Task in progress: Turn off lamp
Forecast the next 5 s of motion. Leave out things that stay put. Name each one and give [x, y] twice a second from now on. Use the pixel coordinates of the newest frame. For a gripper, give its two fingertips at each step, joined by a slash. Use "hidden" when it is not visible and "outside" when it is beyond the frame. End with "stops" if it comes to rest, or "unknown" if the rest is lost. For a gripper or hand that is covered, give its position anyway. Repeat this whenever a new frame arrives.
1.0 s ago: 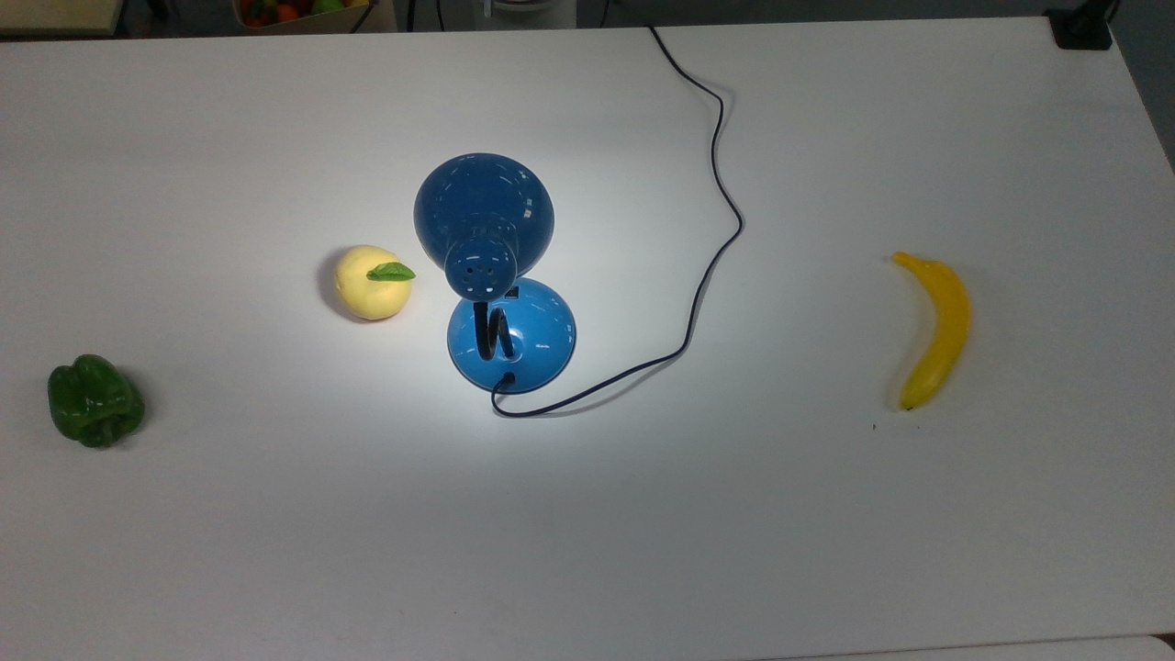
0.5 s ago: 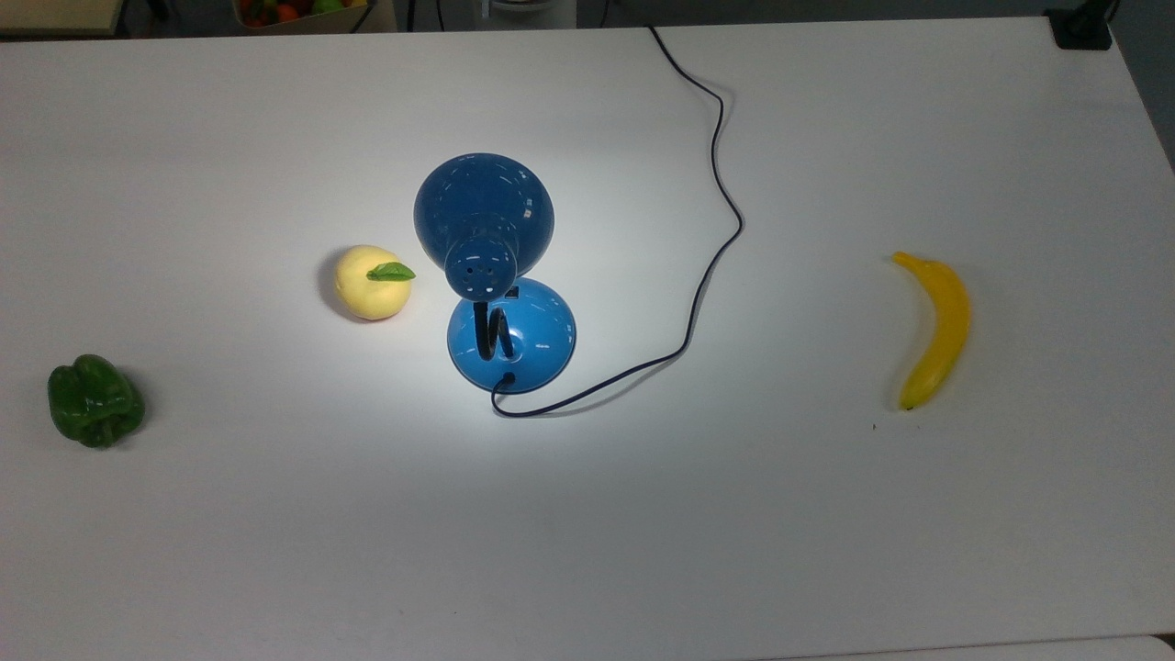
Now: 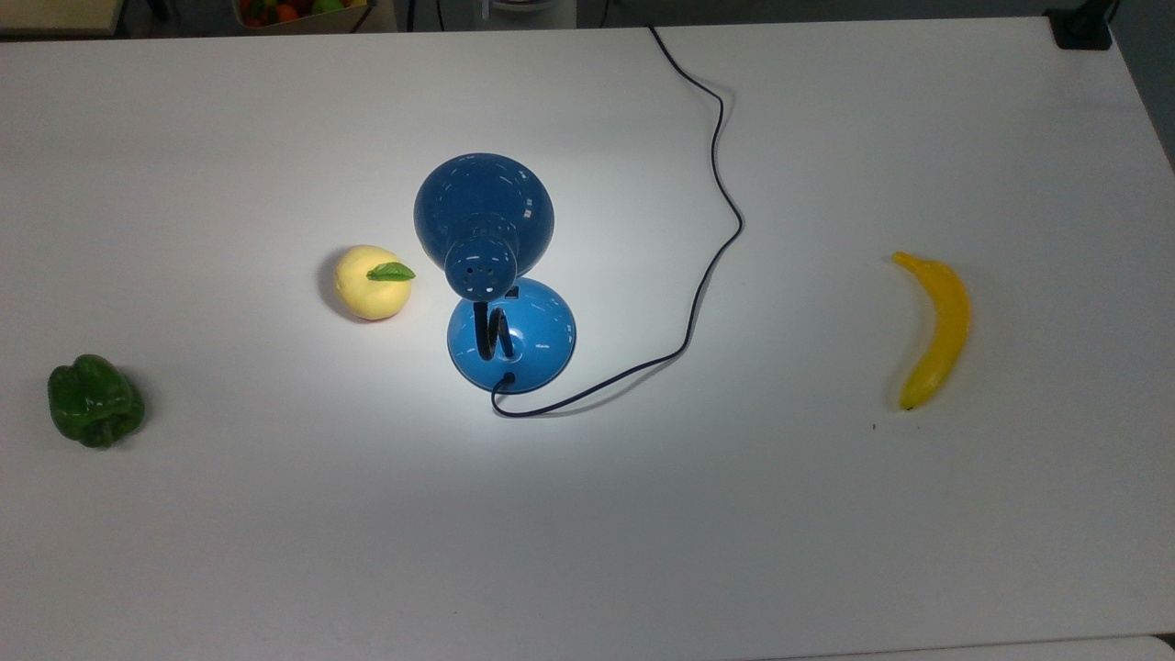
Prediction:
robot gripper: outside [389, 17]/[464, 26] [402, 23]/[444, 28] [431, 56]/[442, 56] [452, 130]/[460, 130] [477, 205]/[485, 205] [496, 259]/[503, 259] [506, 285]/[514, 285] stops

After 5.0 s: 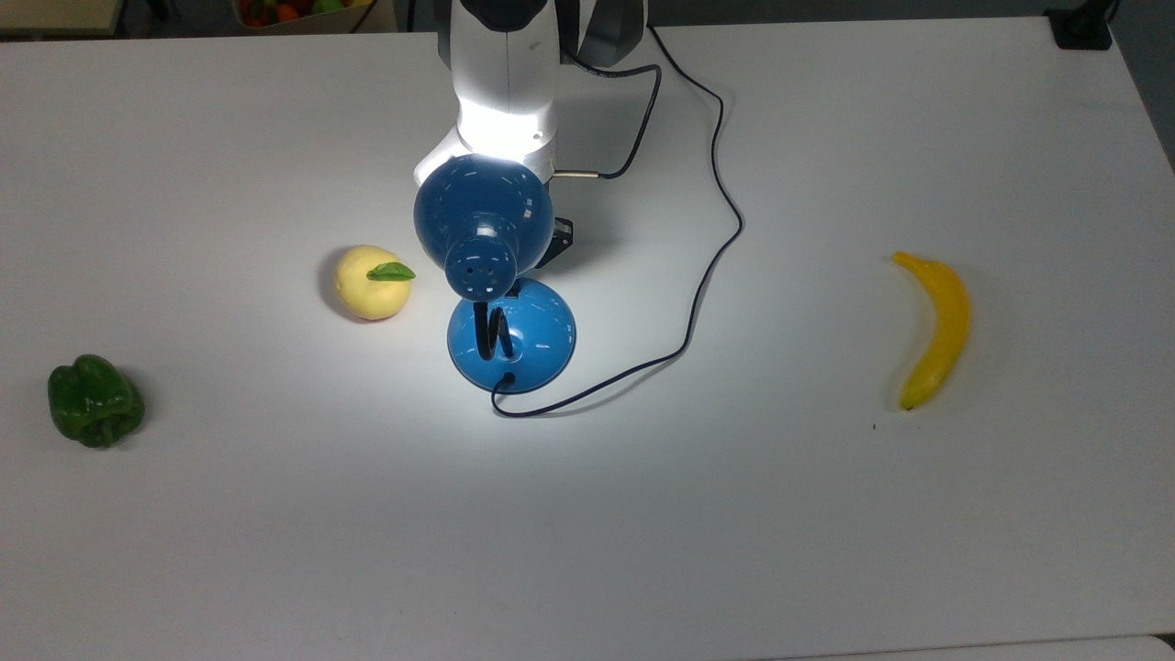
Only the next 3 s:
robot gripper: [509, 292]/[516, 292] [509, 292]/[516, 292] [505, 282]/[513, 282] [496, 236]/[503, 236] [485, 146]/[492, 146] [471, 96]/[488, 99] [431, 51]/[509, 62]

